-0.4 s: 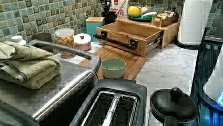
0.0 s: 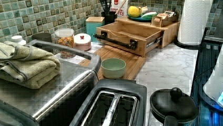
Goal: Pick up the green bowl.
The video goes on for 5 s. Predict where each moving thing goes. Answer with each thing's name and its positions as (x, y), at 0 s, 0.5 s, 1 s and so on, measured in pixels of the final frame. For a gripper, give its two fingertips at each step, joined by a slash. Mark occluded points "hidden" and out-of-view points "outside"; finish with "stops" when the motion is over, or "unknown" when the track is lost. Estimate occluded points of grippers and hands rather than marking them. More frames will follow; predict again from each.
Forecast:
black robot gripper: (106, 14)/(108, 14) (109, 23)/(114, 23) (111, 32)/(120, 32) (113, 40)/(125, 40) (111, 47)/(128, 47) (109, 54)/(130, 54) (110, 61)/(131, 61) (115, 66)/(136, 68) (118, 70)/(140, 73) (123, 69)/(132, 74) (124, 63)/(127, 69)

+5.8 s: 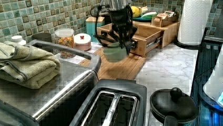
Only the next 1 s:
green bowl: (115, 52) (107, 24) (104, 3)
black robot gripper: (124, 50)/(128, 55) (118, 22)/(121, 28) (115, 2)/(118, 7)

